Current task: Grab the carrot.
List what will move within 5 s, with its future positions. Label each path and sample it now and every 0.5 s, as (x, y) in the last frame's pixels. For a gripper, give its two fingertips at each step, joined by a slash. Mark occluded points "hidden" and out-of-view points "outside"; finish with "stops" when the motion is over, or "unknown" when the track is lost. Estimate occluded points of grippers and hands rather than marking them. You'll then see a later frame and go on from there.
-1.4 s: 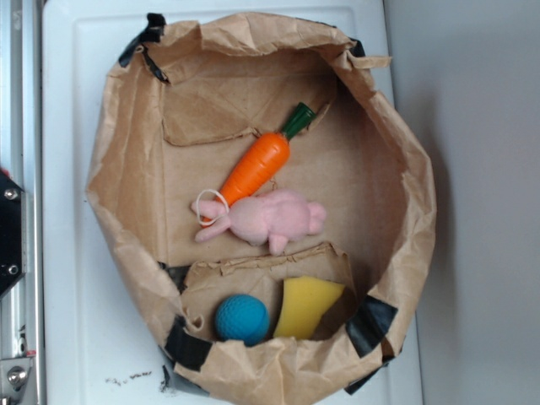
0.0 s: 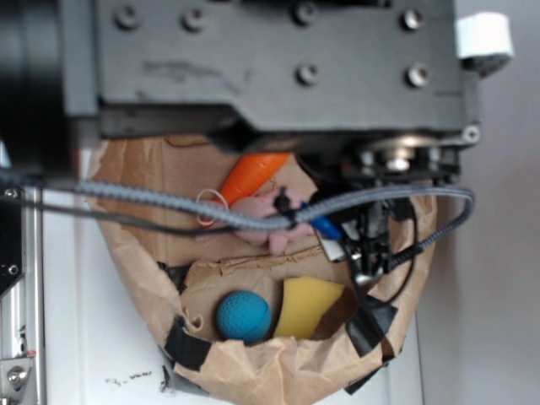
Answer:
orange toy carrot: (257, 164) (257, 164) (257, 164) (252, 167) (232, 167) (235, 172) (236, 175) (231, 175) (229, 173) (229, 173) hidden
pink plush bunny: (264, 219) (264, 219) (264, 219) (263, 219) (233, 224) (235, 226) (237, 230) (223, 232) (222, 230) (222, 230) (230, 236)
robot's right gripper: (295, 132)/(341, 227) (296, 131)/(343, 226) (308, 155)/(357, 228) (309, 151)/(352, 216) (262, 146)/(301, 215) (255, 156)/(297, 220) (270, 174)/(300, 218) (238, 180)/(269, 225) (221, 118)/(282, 180) (229, 123)/(287, 177) (270, 170)/(311, 217)

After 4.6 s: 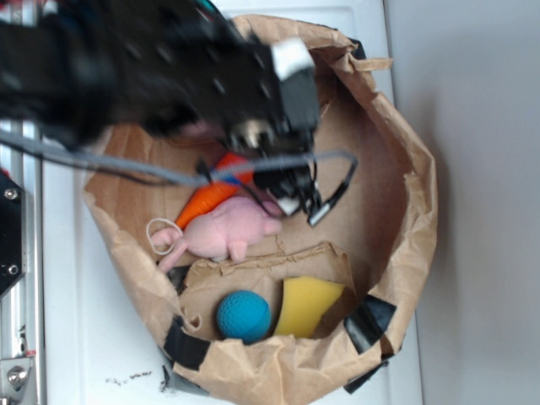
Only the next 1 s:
orange toy carrot: (229, 173) hidden (231, 218)
pink plush bunny: (222, 230) (231, 240) (234, 259)
robot's right gripper: (235, 135)/(291, 190) (280, 176)/(317, 217) (265, 187)/(300, 228)

